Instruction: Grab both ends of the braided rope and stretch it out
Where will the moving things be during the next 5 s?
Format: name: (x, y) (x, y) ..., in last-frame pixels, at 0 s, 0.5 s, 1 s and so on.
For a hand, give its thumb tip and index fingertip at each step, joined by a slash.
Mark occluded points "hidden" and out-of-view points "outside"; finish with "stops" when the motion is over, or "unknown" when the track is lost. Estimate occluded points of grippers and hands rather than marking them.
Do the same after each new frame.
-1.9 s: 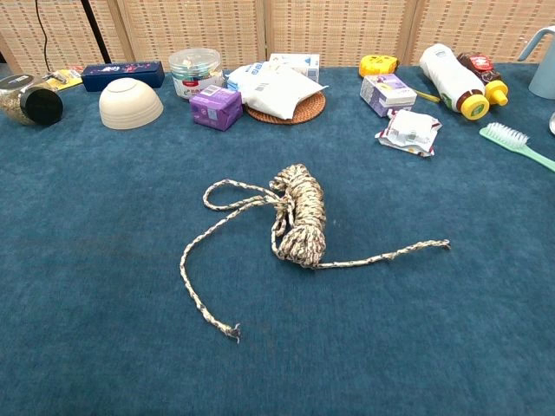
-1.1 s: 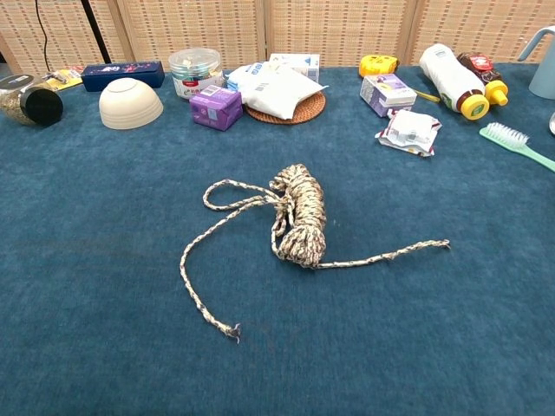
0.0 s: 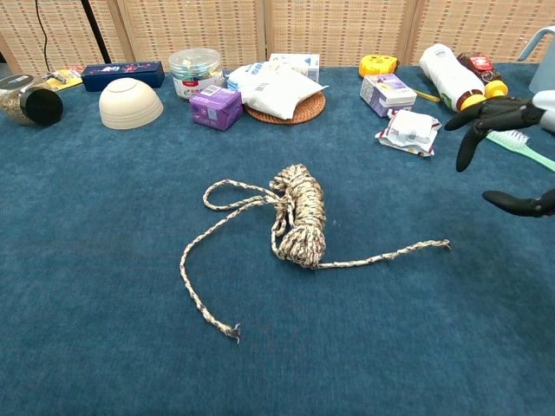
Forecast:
right robot hand: (485, 195)/(460, 169) (446, 218)/(429, 199) (440, 243)/(428, 227) (436, 250)/(428, 240) (434, 250)/(428, 242) (432, 252)/(430, 245) (434, 252)/(433, 245) (436, 252)/(435, 245) (437, 252)/(438, 245) (438, 252)/(441, 245) (438, 249)/(444, 242)

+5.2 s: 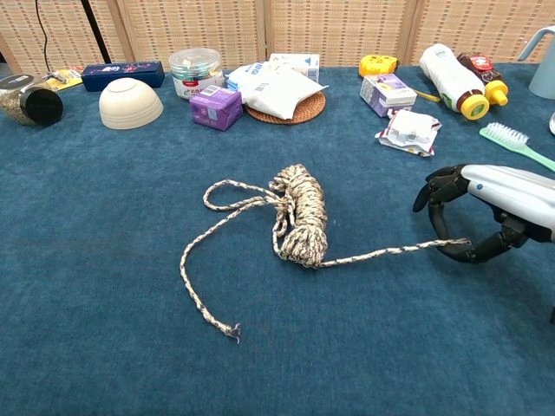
braided rope bundle: (297, 222) (297, 222) (299, 221) (304, 220) (307, 219) stops
left robot hand: outside outside outside outside (34, 178)/(73, 137) (113, 233)/(145, 204) (147, 272)/(176, 249) (160, 283)/(190, 263) (172, 279)/(191, 269) (179, 282)/(198, 271) (185, 281)/(200, 274)
right robot hand: (439, 246)/(445, 239) (435, 242)/(442, 235) (438, 224)/(444, 216) (443, 205)/(450, 197) (451, 202)/(459, 193) (453, 206)/(461, 198) (455, 208)/(464, 201) (461, 210)/(469, 202) (462, 209)/(470, 202) (465, 208)/(473, 200) (468, 206)/(476, 199)

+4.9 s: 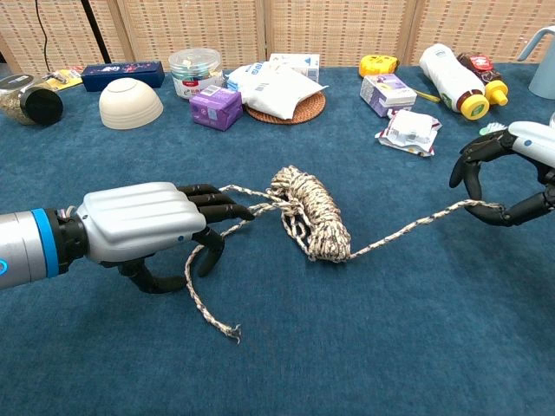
braided rope bundle: (310, 219) (311, 219) (311, 218) (311, 217) (310, 213) (316, 205) (302, 164) (249, 155) (240, 157) (223, 165) (212, 178)
left robot hand: (185, 282)/(201, 274) (188, 279)/(195, 276) (186, 276)/(193, 275) (182, 261)/(188, 259) (163, 216)/(169, 212) (120, 155)/(127, 151) (49, 100)/(57, 92) outside outside outside outside
right robot hand: (467, 206)/(476, 199) (469, 206)/(478, 198) (469, 205)/(478, 198) (468, 204)/(477, 196) (467, 194)/(476, 187) (485, 172)/(494, 164) (528, 137)/(539, 128) outside outside outside outside

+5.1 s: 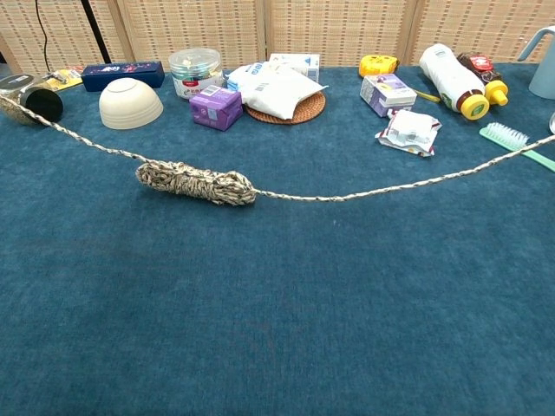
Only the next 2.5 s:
left robot hand: outside outside (68, 77)/(75, 54) (116, 115)/(126, 18) (82, 120)/(92, 10) outside
right robot hand: outside outside (484, 99)/(494, 90) (436, 116)/(443, 94) (478, 128)/(477, 37) outside

